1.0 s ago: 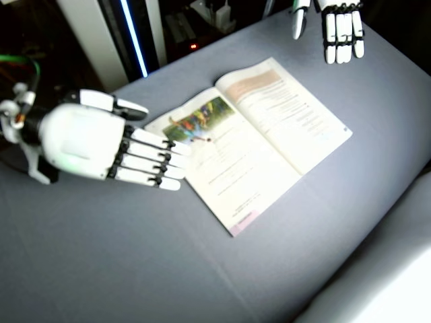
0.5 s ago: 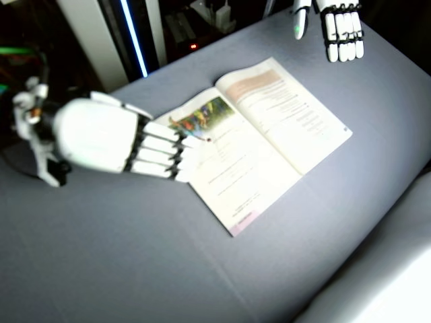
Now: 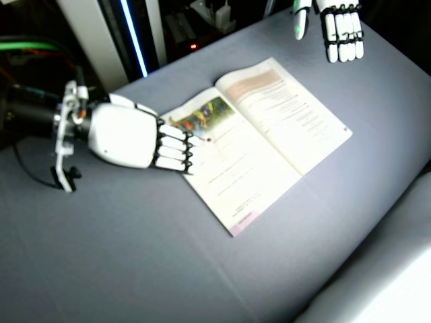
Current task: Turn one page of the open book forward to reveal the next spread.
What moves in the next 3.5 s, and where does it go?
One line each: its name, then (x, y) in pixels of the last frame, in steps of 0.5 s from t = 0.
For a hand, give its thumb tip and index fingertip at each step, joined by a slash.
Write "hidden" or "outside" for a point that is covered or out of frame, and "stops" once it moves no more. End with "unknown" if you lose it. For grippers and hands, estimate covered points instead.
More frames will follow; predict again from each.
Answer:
printed book page: (224, 156) (224, 156) (241, 141) (281, 120) (286, 114) stops
left white robot hand: (159, 117)/(201, 142) (158, 122)/(196, 145) (185, 108)/(224, 127) (230, 77)/(271, 91) (259, 50)/(289, 57) (246, 41)/(289, 52) (233, 33)/(289, 48) (223, 26)/(289, 45)
right white robot hand: (298, 38)/(333, 61) (297, 39)/(331, 62) (297, 38)/(333, 61) (298, 36)/(337, 61) (333, 24)/(376, 42) (330, 21)/(376, 39) (328, 18)/(375, 35) (326, 16)/(375, 32)

